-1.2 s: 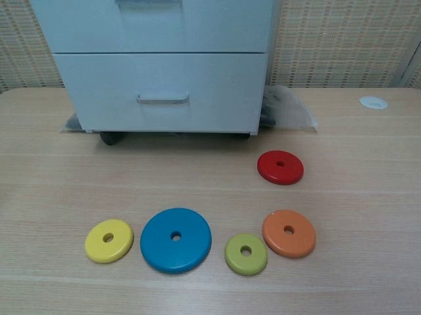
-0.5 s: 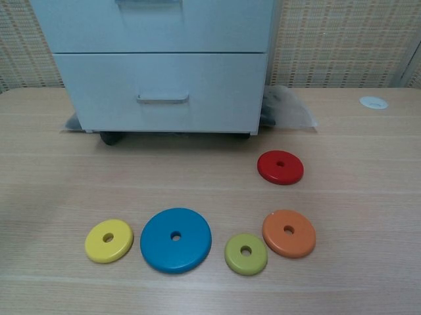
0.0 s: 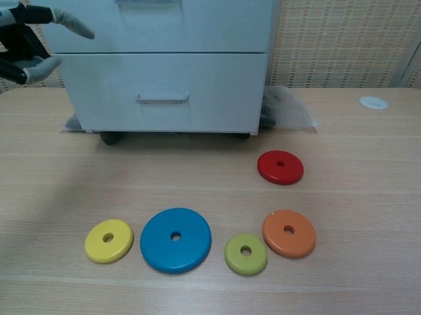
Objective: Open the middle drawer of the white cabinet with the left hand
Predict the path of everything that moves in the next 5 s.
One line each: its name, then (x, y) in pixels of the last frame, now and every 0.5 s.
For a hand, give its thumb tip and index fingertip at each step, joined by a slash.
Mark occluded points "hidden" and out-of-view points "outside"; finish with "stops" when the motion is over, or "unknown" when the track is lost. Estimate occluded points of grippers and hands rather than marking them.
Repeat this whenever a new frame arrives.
white cabinet drawer with handle: (155, 20) (155, 20) (155, 20) (155, 20) (153, 22) (149, 25) (145, 29) (141, 33) (138, 38) (136, 43) (136, 45)
left robot hand: (61, 59)/(93, 37) (95, 17)/(123, 2) (117, 8)/(140, 0) (124, 12)/(144, 0) (121, 18)/(142, 1) (109, 23)/(136, 3) (93, 27)/(129, 9) (76, 32)/(120, 14) (59, 41)/(108, 20) (39, 45)/(94, 24) (19, 27)/(72, 4)

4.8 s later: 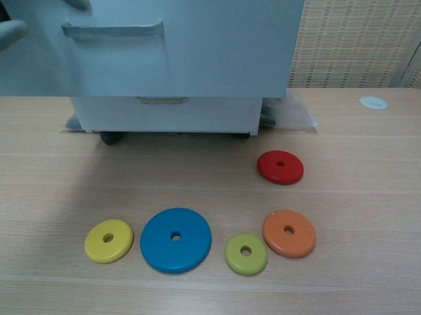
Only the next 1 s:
left robot hand: (26, 26)/(87, 7) (8, 28)/(49, 0) outside

